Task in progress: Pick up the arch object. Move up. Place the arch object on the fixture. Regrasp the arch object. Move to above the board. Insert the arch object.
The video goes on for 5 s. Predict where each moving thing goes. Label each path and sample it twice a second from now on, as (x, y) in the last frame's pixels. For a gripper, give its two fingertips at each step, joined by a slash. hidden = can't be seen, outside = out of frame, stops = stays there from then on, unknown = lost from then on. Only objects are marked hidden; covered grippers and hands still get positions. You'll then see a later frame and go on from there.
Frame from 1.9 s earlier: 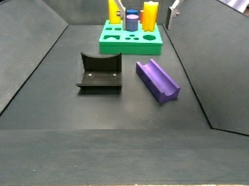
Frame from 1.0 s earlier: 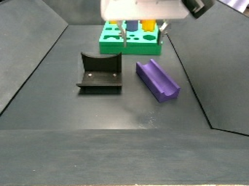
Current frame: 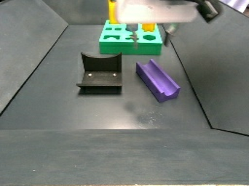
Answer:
purple arch block: (157, 80) (157, 80) (157, 80) (157, 80) (158, 80) (158, 80) (158, 81) (160, 76) (162, 67) (164, 59) (169, 40)
gripper: (134, 47)/(161, 45) (135, 61)/(158, 56) (134, 66)/(157, 61) (137, 70)/(159, 66) (136, 74)/(158, 70) (143, 74)/(153, 72) (142, 74)/(152, 72) (144, 74)/(154, 72) (144, 66)/(154, 64) (145, 54)/(156, 53) (147, 38)/(159, 37)

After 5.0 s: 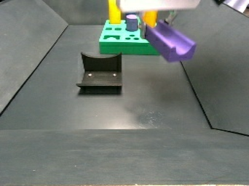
purple arch block: (169, 40) (176, 20) (155, 26) (134, 30) (119, 31) (105, 23) (102, 26) (103, 26) (103, 37) (103, 49) (101, 58)
gripper: (147, 38)/(159, 37) (150, 18)/(163, 18) (137, 23)/(152, 23) (123, 25)/(138, 25) (111, 26)/(126, 26) (99, 15)/(113, 16) (94, 13)/(108, 13) (95, 11)/(109, 10) (96, 13)/(110, 13) (97, 35)/(110, 36) (97, 43)/(109, 43)

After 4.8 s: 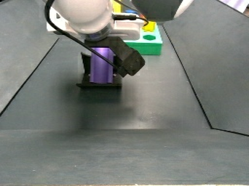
gripper: (97, 41)/(109, 42) (89, 40)/(116, 41) (85, 19)/(115, 19) outside outside outside outside outside outside outside (82, 2)/outside

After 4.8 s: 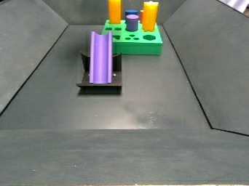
purple arch block: (101, 58) (101, 58) (101, 58) (100, 49) (97, 34) (95, 19) (90, 3) (112, 0) hidden hidden hidden
gripper: outside (85, 19)/(115, 17) (87, 40)/(115, 38) (95, 44)/(107, 44) (91, 24)/(104, 23) (85, 0)/outside outside outside outside outside outside

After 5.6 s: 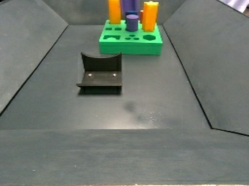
purple arch block: (130, 0) (120, 4) (110, 8) (106, 14) (108, 18) (111, 18) (111, 20) (107, 27) (108, 29) (113, 29) (120, 28)
green board with pegs: (131, 38) (131, 38) (131, 38) (131, 38) (131, 38) (131, 38) (130, 38) (128, 39) (128, 40) (133, 40) (140, 40)
gripper: outside outside outside (99, 2)/(110, 2) (100, 2)/(111, 2) (106, 3)/(117, 3) (103, 6)/(114, 5) (102, 18)/(113, 19) (100, 21)/(111, 21) (109, 20)/(119, 21) (115, 20)/(126, 21)

